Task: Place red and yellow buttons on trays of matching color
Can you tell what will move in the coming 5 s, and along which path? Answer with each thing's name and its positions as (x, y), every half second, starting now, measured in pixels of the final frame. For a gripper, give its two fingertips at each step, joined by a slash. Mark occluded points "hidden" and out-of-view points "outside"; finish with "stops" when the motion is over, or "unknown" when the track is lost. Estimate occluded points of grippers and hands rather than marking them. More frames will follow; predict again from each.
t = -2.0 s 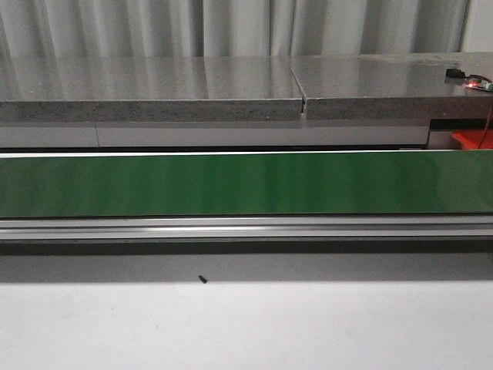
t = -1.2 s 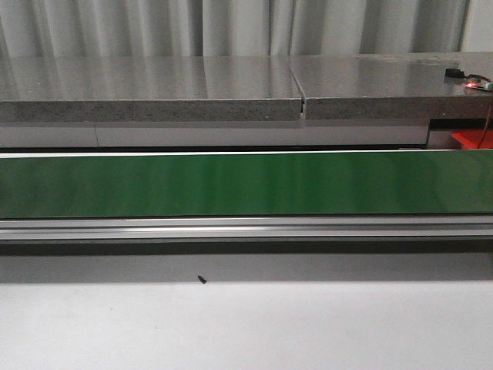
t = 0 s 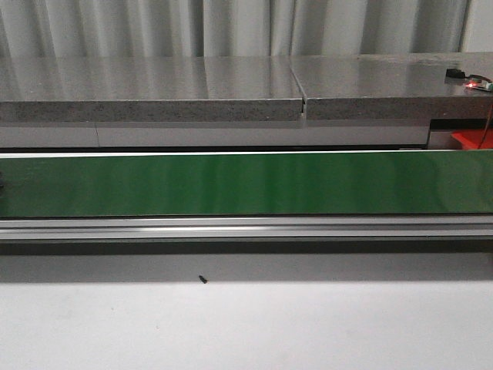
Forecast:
red mushroom push button: (0, 157) (12, 156) (48, 156) (83, 155) (121, 154) (158, 154) (196, 153) (232, 153) (268, 153) (305, 153) (347, 152)
red mushroom push button: hidden hidden hidden hidden hidden hidden hidden hidden hidden (0, 158) (15, 157)

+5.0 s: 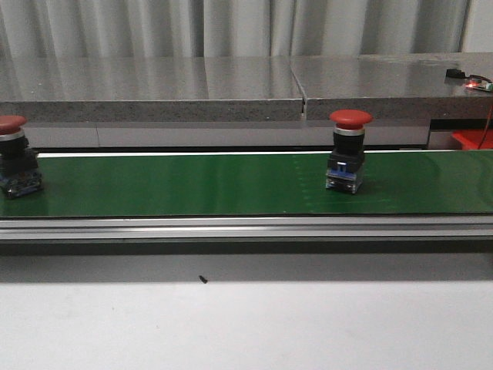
red mushroom push button: (347, 152) (386, 152) (425, 151) (465, 151) hidden hidden hidden hidden hidden hidden hidden
red mushroom push button: (15, 157) (51, 157) (87, 156) (126, 155) (167, 155) (206, 154) (243, 154) (280, 154) (319, 153) (361, 152) (403, 151)
robot's right gripper: outside outside outside outside (474, 112)/outside outside outside outside outside outside outside

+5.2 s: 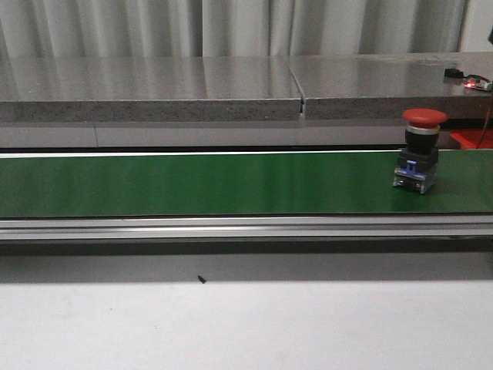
red mushroom push button: (419, 151) (461, 150) (486, 144) (491, 121) hidden hidden hidden hidden hidden hidden hidden
robot's right gripper: outside (441, 97)/(486, 104) (464, 132)/(488, 132) outside outside outside outside outside outside outside outside

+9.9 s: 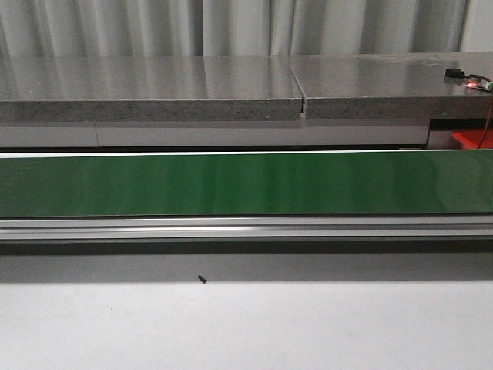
red mushroom push button: hidden hidden hidden hidden hidden (0, 151) (27, 150) (64, 149) (99, 149) (136, 148) (173, 148)

